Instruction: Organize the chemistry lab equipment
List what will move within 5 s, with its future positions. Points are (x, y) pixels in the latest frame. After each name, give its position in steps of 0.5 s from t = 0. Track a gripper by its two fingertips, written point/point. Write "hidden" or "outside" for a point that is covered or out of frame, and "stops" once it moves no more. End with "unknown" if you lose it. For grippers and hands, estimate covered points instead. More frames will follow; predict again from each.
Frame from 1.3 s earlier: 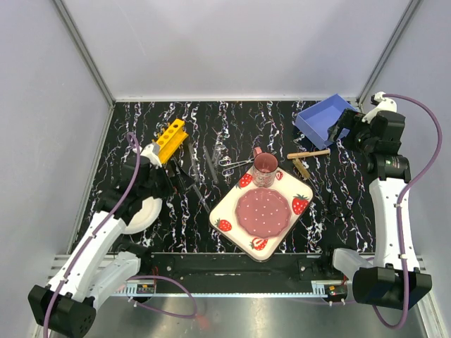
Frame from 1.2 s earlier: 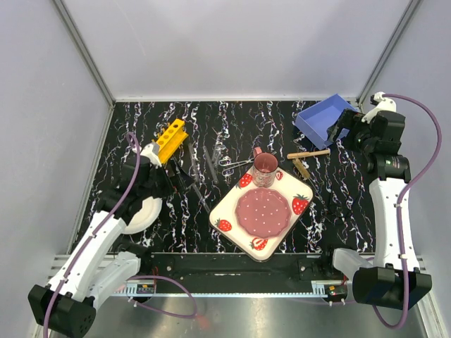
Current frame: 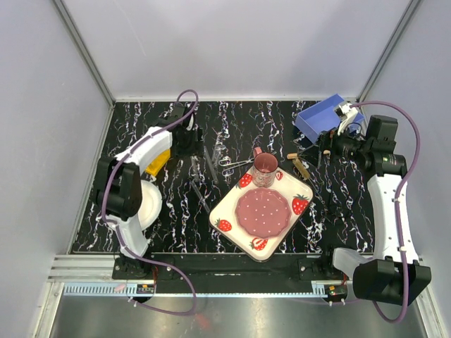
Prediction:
clear glass test tube: (194, 161) (194, 161) (194, 161) (194, 161) (193, 159) (196, 151) (205, 142) (213, 135) (215, 139) (218, 146) (219, 161)
robot's left gripper: (184, 158)/(201, 156) (187, 166)/(198, 166) (191, 166)/(197, 166) (193, 164)/(196, 164) (193, 158)/(196, 158) (197, 159)/(200, 158) (217, 153)/(218, 151) (220, 148)/(222, 147) (222, 149)/(224, 147) (201, 149)/(211, 141) (207, 150)/(216, 144)
robot's right gripper: (299, 153)/(314, 144) (298, 155)/(312, 145) (297, 155)/(312, 146) (297, 156)/(311, 146) (297, 156)/(310, 147) (279, 164)/(288, 153) (233, 170)/(238, 163) (222, 164)/(227, 163) (221, 167)/(222, 167) (227, 174)/(227, 173) (228, 187)/(228, 185)

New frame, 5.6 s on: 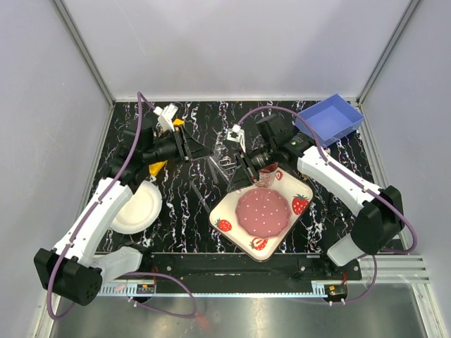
clear glass test tube: (221, 170) (221, 171) (195, 144) (169, 117) (167, 110) (171, 109) (172, 113) (173, 117) (174, 121) stops
robot's left gripper: (210, 153)/(213, 152) (210, 153)/(212, 152) (171, 125)/(174, 124) (158, 104)/(162, 103) (162, 94)/(166, 93) (164, 95)/(168, 94) (165, 99)/(169, 98) (167, 104)/(171, 104) (169, 110)/(173, 109) (170, 113)/(173, 112) (165, 115)/(177, 114)
robot's right gripper: (228, 190)/(228, 188) (228, 193)/(230, 185) (258, 170)/(266, 153) (273, 176)/(283, 160) (274, 173)/(285, 158) stops

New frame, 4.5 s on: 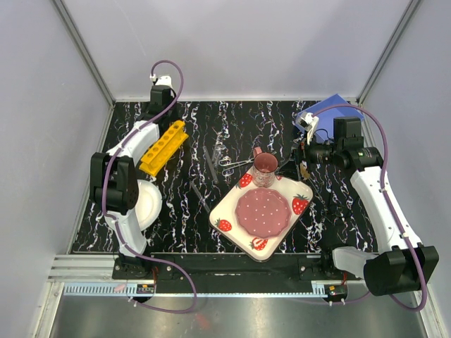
clear glass test tube: (200, 197) (200, 197) (200, 197) (200, 197) (200, 197) (200, 197) (198, 194) (190, 180) (191, 182) (194, 186) (196, 190)
robot's left gripper: (170, 113)/(173, 112) (165, 115)/(177, 114) (133, 112)/(158, 106) (129, 164)/(151, 153) (129, 190)/(149, 176) (126, 195)/(145, 179) (130, 195)/(148, 180) (142, 193)/(158, 179) (172, 184)/(179, 168) (182, 179)/(185, 164) (185, 178)/(187, 171)
robot's right gripper: (276, 171)/(286, 158) (276, 172)/(286, 158) (266, 175)/(274, 160) (221, 204)/(228, 186) (200, 202)/(209, 189) (203, 207)/(208, 200) (201, 203)/(203, 200) (195, 191)/(197, 189) (200, 185)/(201, 183) (203, 194)/(204, 192) (203, 195)/(204, 192)

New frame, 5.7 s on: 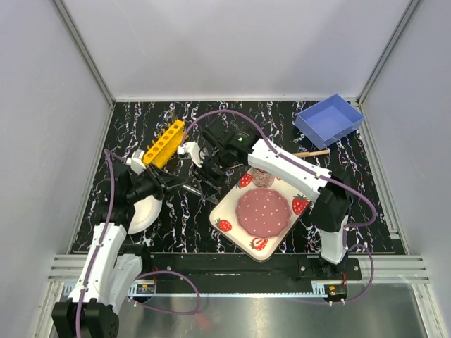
clear glass test tube: (199, 194) (182, 166) (163, 133) (162, 118) (164, 118) (167, 121) (169, 126) stops
robot's left gripper: (186, 182)/(187, 180) (164, 154)/(166, 152) (148, 119)/(151, 118) (157, 107)/(159, 107) (160, 107)/(162, 106) (162, 110)/(164, 110) (166, 119)/(168, 119) (166, 120)/(169, 120) (167, 122)/(169, 122) (164, 124)/(172, 123) (135, 115)/(158, 110)
robot's right gripper: (204, 198)/(206, 194) (220, 178)/(225, 159) (254, 178)/(262, 158) (256, 176)/(263, 157) stops

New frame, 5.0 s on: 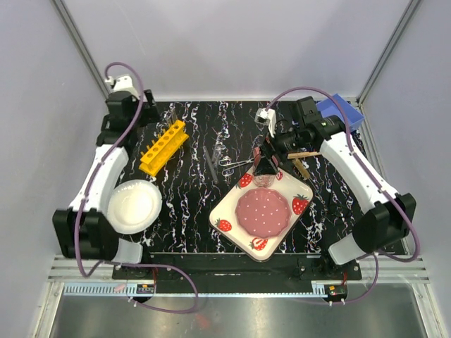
clear glass test tube: (211, 165) (211, 165) (211, 165) (211, 165) (205, 167) (198, 168) (189, 168) (189, 174) (191, 181) (191, 188) (192, 191)
robot's left gripper: (132, 115)/(156, 109) (123, 154)/(145, 144) (131, 174)/(152, 165) (130, 176)/(152, 167) (130, 176)/(152, 168) (130, 176)/(152, 168) (152, 179)/(166, 167) (175, 176)/(176, 159) (179, 179)/(181, 166) (182, 185)/(183, 177) (181, 185)/(183, 180)
robot's right gripper: (254, 173)/(260, 157) (219, 179)/(229, 164) (208, 181)/(222, 171) (209, 181)/(219, 173) (211, 182)/(216, 178) (211, 183)/(213, 181) (207, 186)/(209, 184) (210, 192)/(212, 190) (211, 197)/(212, 194) (211, 201)/(212, 198) (213, 202)/(214, 199)

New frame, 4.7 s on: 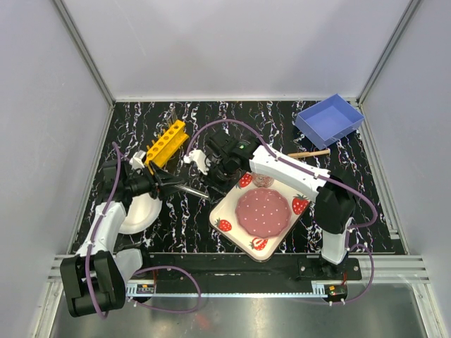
clear glass test tube: (192, 190) (193, 192) (194, 193) (194, 192) (190, 193) (176, 173) (155, 137) (153, 123) (155, 122) (157, 123) (161, 125)
robot's left gripper: (182, 186)/(183, 180) (181, 186)/(183, 182) (180, 186)/(182, 182) (179, 183)/(180, 181) (177, 185)/(178, 183) (159, 164)/(162, 162) (139, 127)/(142, 125) (140, 107)/(144, 105) (145, 113)/(149, 112) (150, 114)/(154, 113) (158, 118)/(161, 117)
robot's right gripper: (212, 201)/(213, 198) (213, 202)/(214, 199) (215, 203)/(216, 201) (215, 204)/(215, 201) (214, 208)/(217, 195) (224, 189)/(230, 170) (242, 180)/(249, 161) (244, 177)/(251, 160) (245, 175)/(252, 158) (247, 175)/(254, 158) (248, 173)/(255, 156)

